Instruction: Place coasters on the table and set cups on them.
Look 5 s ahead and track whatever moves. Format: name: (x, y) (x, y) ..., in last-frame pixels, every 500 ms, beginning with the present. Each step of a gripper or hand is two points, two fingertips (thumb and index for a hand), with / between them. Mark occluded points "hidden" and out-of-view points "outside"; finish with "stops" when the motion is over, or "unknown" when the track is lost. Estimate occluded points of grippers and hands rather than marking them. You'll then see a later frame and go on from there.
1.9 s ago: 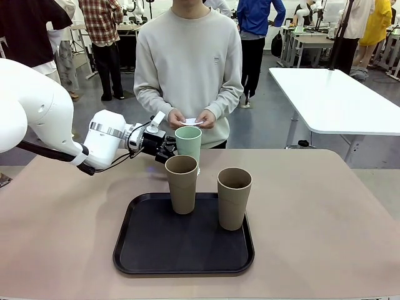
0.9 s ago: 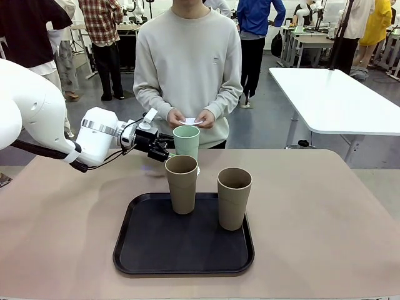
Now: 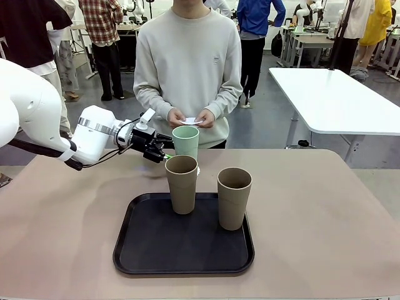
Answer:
robot's left gripper: (174, 160)/(180, 148) (156, 155)/(162, 142) (127, 148)/(129, 134) (94, 158)/(92, 143) (86, 148)/(81, 132) (85, 149)/(74, 132) (84, 149)/(74, 132) (84, 149)/(74, 132) (60, 156)/(42, 142) (30, 158)/(19, 153) outside

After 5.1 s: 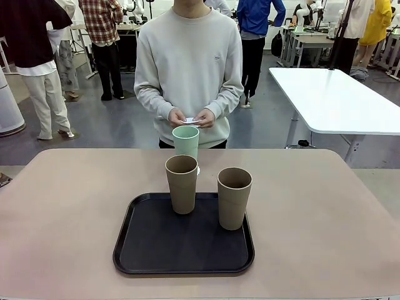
white lace coaster: (192, 121) (193, 122) (194, 122) (199, 121) (224, 126) (293, 162) (308, 173) stops
white lace coaster: (189, 122) (191, 122) (190, 123) (189, 123) (187, 124) (185, 124) (185, 124) (185, 124) (172, 127) (165, 130) (168, 130)
hand on the left: (186, 120)/(184, 124) (187, 121)/(185, 125) (186, 122)/(184, 125) (184, 123)/(182, 126) (178, 123)/(177, 127) (177, 122)/(177, 127) (176, 123)/(177, 127) (179, 123)/(178, 127) (166, 127)/(166, 130) (159, 129)/(160, 132) (164, 130)/(163, 133)
hand on the right: (193, 119)/(196, 124) (194, 121)/(197, 125) (194, 121)/(196, 126) (198, 120)/(200, 125) (230, 123)/(226, 127) (291, 157)/(298, 155) (292, 159)/(298, 160) (221, 131)/(217, 140) (180, 128)/(182, 133) (170, 129)/(174, 133) (178, 128)/(180, 133)
robot's right gripper: outside outside outside outside outside outside outside outside outside/(392, 158) (373, 161)/(361, 177) (336, 184)/(330, 206)

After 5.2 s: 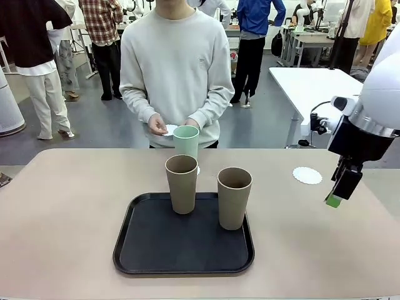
white lace coaster: (171, 130) (179, 129) (183, 127) (187, 125) stops
hand on the left: (166, 130)/(165, 134) (173, 129)/(171, 134) (177, 127)/(174, 131) (180, 125)/(177, 129) (182, 124)/(179, 127) stops
hand on the right: (182, 127)/(183, 133) (189, 127)/(193, 133) (191, 125)/(195, 130) (192, 124)/(195, 128) stops
robot's right gripper: (337, 182)/(331, 204) (318, 176)/(320, 194) (291, 166)/(297, 179) (284, 173)/(285, 187) (285, 176)/(286, 191) (275, 185)/(278, 201) (262, 186)/(268, 207) (258, 189)/(263, 209) (246, 193)/(252, 214) (237, 193)/(244, 214) (235, 191)/(241, 211)

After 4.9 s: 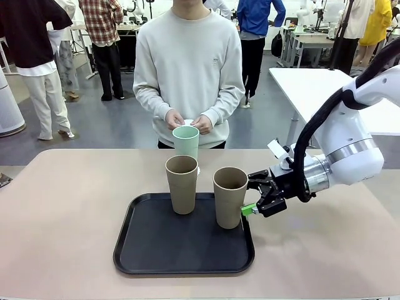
brown cup: (229, 197) (229, 196) (226, 196) (226, 196) (225, 194) (229, 186) (251, 153) (272, 136) (320, 109) (353, 92) (354, 92)
robot's right gripper: (236, 192)/(242, 211) (233, 191)/(238, 210) (226, 189)/(230, 207) (222, 190)/(226, 208) (217, 197)/(218, 203) (222, 186)/(225, 202) (246, 148)/(248, 159) (256, 142)/(256, 151) (329, 103)/(325, 105) (357, 92)/(349, 93) (355, 94)/(347, 96)

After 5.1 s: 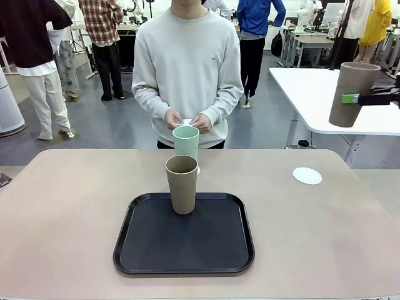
brown cup: (352, 93) (328, 126) (330, 140) (322, 150) (317, 151) (313, 152) stops
robot's right gripper: (350, 95)/(343, 98) (324, 126)/(323, 133) (327, 139)/(327, 147) (318, 150)/(317, 159) (314, 149)/(312, 157) (310, 151)/(308, 159) (311, 151)/(308, 158) (309, 151)/(308, 159) (309, 153)/(308, 161) stops

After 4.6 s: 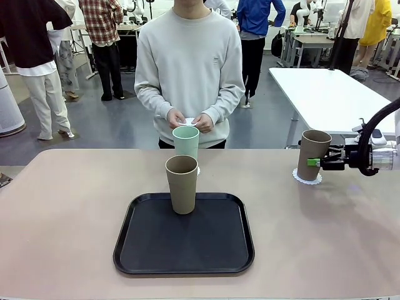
brown cup: (313, 154) (314, 154) (315, 154) (314, 150) (303, 147) (285, 147) (271, 146) (258, 145) (248, 145) (244, 145) (242, 146)
robot's right gripper: (311, 153)/(309, 162) (312, 153)/(310, 163) (316, 155)/(313, 166) (321, 156)/(317, 167) (323, 157)/(319, 167) (323, 157)/(319, 167) (324, 156)/(320, 167) (340, 145)/(334, 160) (355, 131)/(344, 150) (362, 132)/(355, 156) (358, 127)/(357, 152)

